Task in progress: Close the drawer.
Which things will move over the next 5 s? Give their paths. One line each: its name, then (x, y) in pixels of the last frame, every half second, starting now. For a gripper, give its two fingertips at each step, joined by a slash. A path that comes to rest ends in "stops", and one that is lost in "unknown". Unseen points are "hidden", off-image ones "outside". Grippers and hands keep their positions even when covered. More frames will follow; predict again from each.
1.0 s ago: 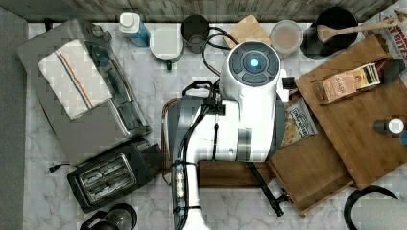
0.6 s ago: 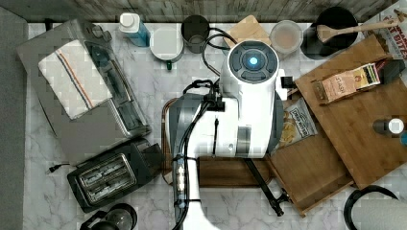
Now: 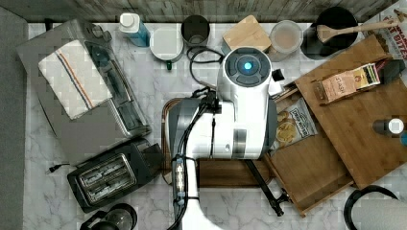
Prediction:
wooden drawer with black handle: (305, 146) (305, 146) (305, 146) (305, 146) (306, 146) (307, 145) (309, 144) (321, 136) (335, 127) (340, 123) (346, 120)
small bag of potato chips: (287, 127) (287, 127) (287, 127) (287, 127) (288, 127) (289, 126) (291, 125) (303, 117) (317, 108) hidden hidden
gripper: (234, 113)/(229, 111) (225, 123)/(219, 123) (226, 141)/(221, 142) (227, 156)/(222, 159) (236, 166)/(231, 169) (255, 177)/(250, 179) (258, 174)/(253, 177) (270, 171)/(267, 175) (291, 156)/(287, 159) (311, 144)/(307, 147) (312, 143)/(308, 147)

